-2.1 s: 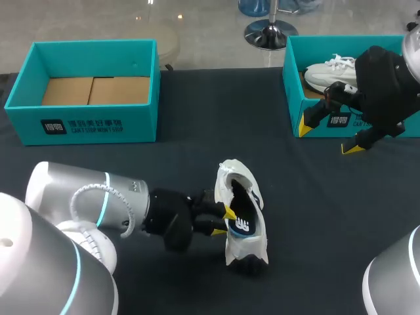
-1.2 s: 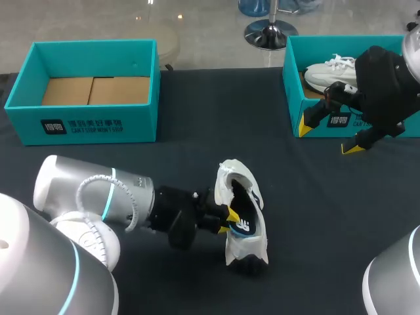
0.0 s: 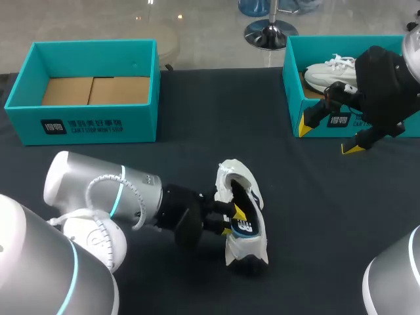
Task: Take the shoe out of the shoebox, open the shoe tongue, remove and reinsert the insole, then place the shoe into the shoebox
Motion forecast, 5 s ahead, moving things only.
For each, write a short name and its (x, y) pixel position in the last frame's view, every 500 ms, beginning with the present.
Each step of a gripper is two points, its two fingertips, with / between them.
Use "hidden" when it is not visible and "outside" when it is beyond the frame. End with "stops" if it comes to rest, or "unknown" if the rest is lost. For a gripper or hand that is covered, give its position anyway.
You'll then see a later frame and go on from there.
left gripper: (247, 220)/(232, 232) (241, 224)/(233, 229) (238, 222)/(233, 225) (237, 217)/(233, 220) (243, 216)/(233, 226) (242, 223)/(235, 230) (238, 225)/(236, 226) (233, 222)/(230, 223) (231, 221)/(229, 222) (236, 223)/(232, 224) (243, 227)/(239, 228)
right gripper: (300, 137)/(343, 154) (300, 137)/(343, 154) (300, 137)/(343, 154) (300, 137)/(343, 154) (300, 137)/(343, 154) (300, 137)/(343, 154) (300, 137)/(343, 154) (300, 137)/(343, 154) (302, 136)/(345, 153) (310, 136)/(353, 154) (322, 140)/(366, 159)

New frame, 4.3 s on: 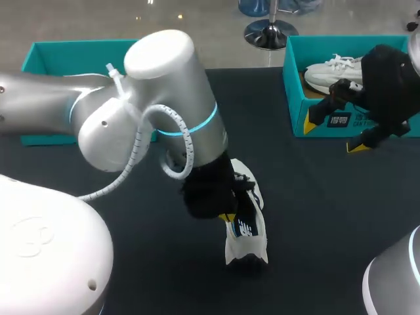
left gripper: (233, 221)/(230, 222) (240, 226)/(237, 226) (244, 229)/(240, 229) (242, 229)/(239, 230) (241, 230)/(237, 231) (242, 233)/(238, 233) (242, 228)/(238, 228) (242, 223)/(238, 223) (245, 222)/(240, 223) (247, 222)/(242, 222) (263, 218)/(228, 222)
right gripper: (304, 135)/(348, 152) (317, 138)/(361, 157) (325, 140)/(369, 159) stops

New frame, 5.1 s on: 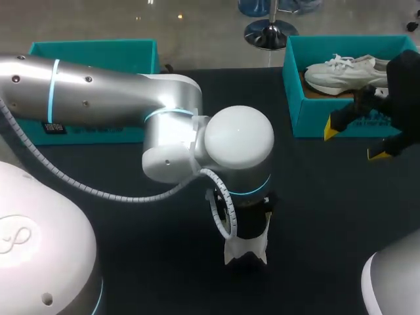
left gripper: (266, 217)/(226, 222) (266, 213)/(223, 218) (263, 199)/(220, 203) (254, 177)/(217, 181) (232, 178)/(227, 179) (234, 204)/(230, 205) (222, 213)/(217, 215) (216, 216)/(188, 228) (205, 211)/(187, 238) (213, 210)/(203, 248) (233, 213)/(231, 258)

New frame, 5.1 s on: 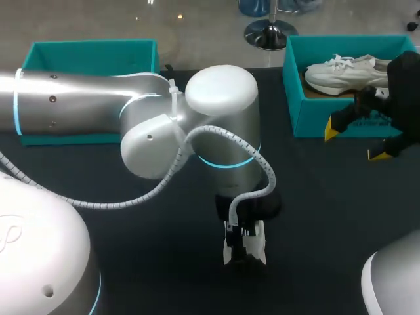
white sneaker with black logo: (241, 217) (241, 217) (239, 216) (237, 211) (240, 202) (240, 189) (235, 172) (217, 149) (199, 125) (149, 100) (114, 94)
left gripper: (238, 213)/(236, 260) (249, 223)/(250, 264) (249, 239)/(250, 260) (246, 246)/(246, 252) (244, 238)/(244, 246) (240, 226)/(240, 234) (232, 210)/(232, 217) (213, 180)/(212, 187) (194, 150)/(193, 157) (144, 119)/(144, 126) (110, 110)/(110, 116)

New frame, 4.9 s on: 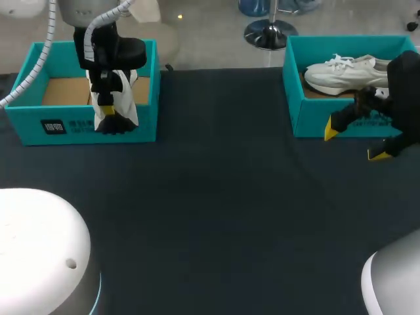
white sneaker with black logo: (114, 94) (113, 94) (84, 76) (54, 58) (39, 55) (23, 53) (22, 53) (33, 45) (48, 50) (57, 64) (66, 81)
left gripper: (110, 110)/(110, 116) (110, 110)/(110, 117) (82, 90)/(81, 96) (53, 69)/(52, 75) (37, 64)/(36, 70) (22, 59)/(20, 65) (22, 58)/(20, 64) (19, 58)/(16, 64) (12, 68)/(7, 73) (6, 75)/(1, 79) (5, 79)/(0, 81)

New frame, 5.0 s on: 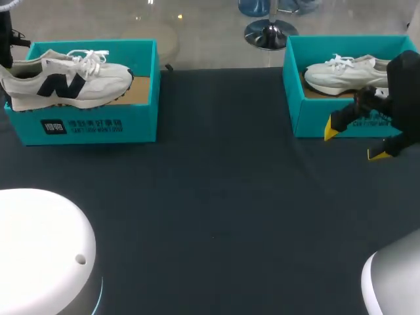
white sneaker with black logo: (66, 81) (65, 78) (72, 76) (77, 80) (81, 86) (85, 93) (87, 98) (89, 103) (90, 108) stops
left gripper: (5, 79)/(0, 81) (4, 69)/(0, 70) (13, 59)/(8, 59) (21, 64)/(16, 64) (27, 73)/(22, 73) (34, 82)/(28, 82) (36, 90)/(31, 90) (38, 97)/(32, 98) (39, 105)/(33, 106) (43, 91)/(20, 89) (46, 82)/(12, 79)

